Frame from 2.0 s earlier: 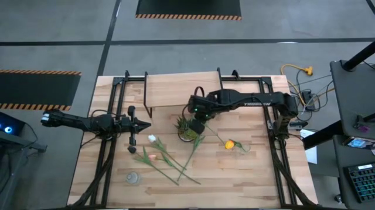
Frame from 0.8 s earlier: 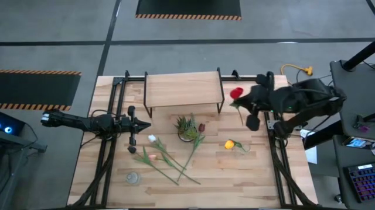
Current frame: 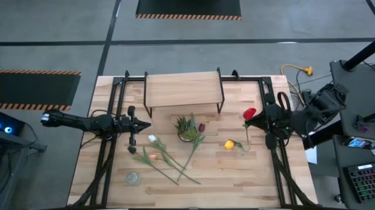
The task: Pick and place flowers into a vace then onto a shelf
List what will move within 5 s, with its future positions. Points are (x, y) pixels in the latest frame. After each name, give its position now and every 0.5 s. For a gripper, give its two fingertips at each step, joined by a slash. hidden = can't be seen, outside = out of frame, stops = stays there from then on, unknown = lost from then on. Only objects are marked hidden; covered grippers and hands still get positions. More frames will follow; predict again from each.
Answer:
red tulip: (248, 123) (248, 125) (248, 126) (248, 127) (247, 133) (246, 136) (246, 138) (243, 139) (245, 135) stops
robot's right gripper: (245, 122)/(245, 122) (246, 123)/(246, 123) (249, 116)/(249, 116) (246, 124)/(246, 124) (244, 131)/(244, 131) (244, 135)/(244, 135) (243, 136)/(243, 136) (243, 140)/(244, 137) (249, 134)/(250, 129) (248, 134)/(249, 128) (236, 156)/(237, 149)

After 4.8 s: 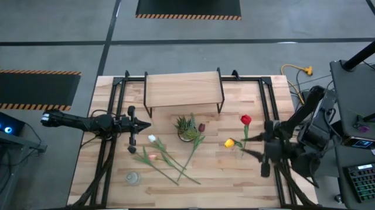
robot's right gripper: (241, 148)/(241, 141) (228, 163)/(228, 155) (209, 176)/(207, 165) (193, 159)/(195, 149) (187, 161)/(192, 153) (188, 157)/(193, 151) (192, 155)/(197, 151) (191, 157)/(196, 153) (195, 155)/(199, 152) (195, 152)/(199, 149) (189, 152)/(196, 147)

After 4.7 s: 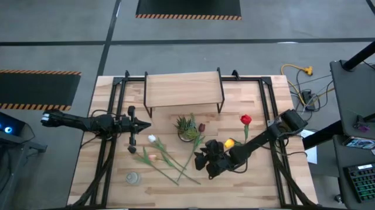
dark purple tulip: (193, 149) (193, 149) (193, 149) (193, 149) (193, 149) (195, 149) (199, 152) (206, 159) (206, 159) (208, 158) (210, 161)
robot's right gripper: (194, 152)/(199, 149) (186, 153)/(194, 148) (188, 151)/(197, 147) (191, 148)/(199, 145) (193, 149)/(199, 146) (196, 148)/(198, 147) (200, 152)/(201, 151) (206, 156)/(208, 155) (206, 158)/(211, 154) (209, 159)/(210, 158) (211, 159)/(211, 158)

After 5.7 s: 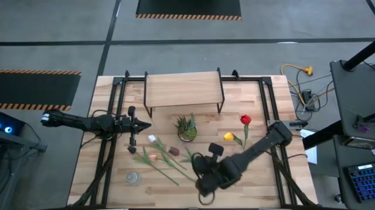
dark purple tulip: (196, 163) (196, 180) (197, 197) (207, 193) (224, 176) (241, 158) (244, 150) (239, 148) (237, 145) stops
robot's right gripper: (201, 163)/(201, 163) (206, 174)/(206, 173) (204, 197)/(204, 197) (201, 182)/(201, 182) (232, 167)/(232, 167) (242, 147)/(242, 147) (242, 146)/(242, 146) (239, 145)/(239, 145) (238, 145)/(238, 145) (238, 146)/(238, 145) (239, 147)/(239, 142)

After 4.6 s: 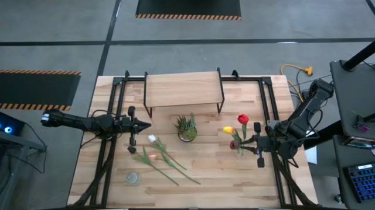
robot's right gripper: (238, 146)/(238, 145) (240, 148)/(240, 142) (245, 146)/(244, 140) (250, 131)/(250, 128) (244, 121)/(244, 120) (239, 103)/(239, 102) (235, 96)/(236, 96) (237, 91)/(238, 90) (232, 104)/(232, 103) (230, 116)/(230, 116) (233, 118)/(233, 117)

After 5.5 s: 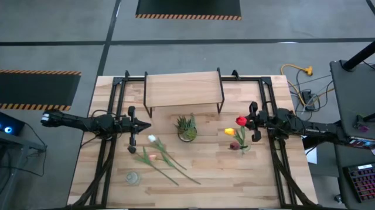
robot's left gripper: (151, 126)/(151, 126) (151, 126)/(151, 126) (151, 126)/(151, 126) (151, 126)/(151, 126) (151, 126)/(151, 126) (148, 118)/(149, 124) (144, 111)/(144, 119) (162, 100)/(166, 107) (169, 107)/(174, 113) (169, 129)/(175, 132) (167, 144)/(174, 144)

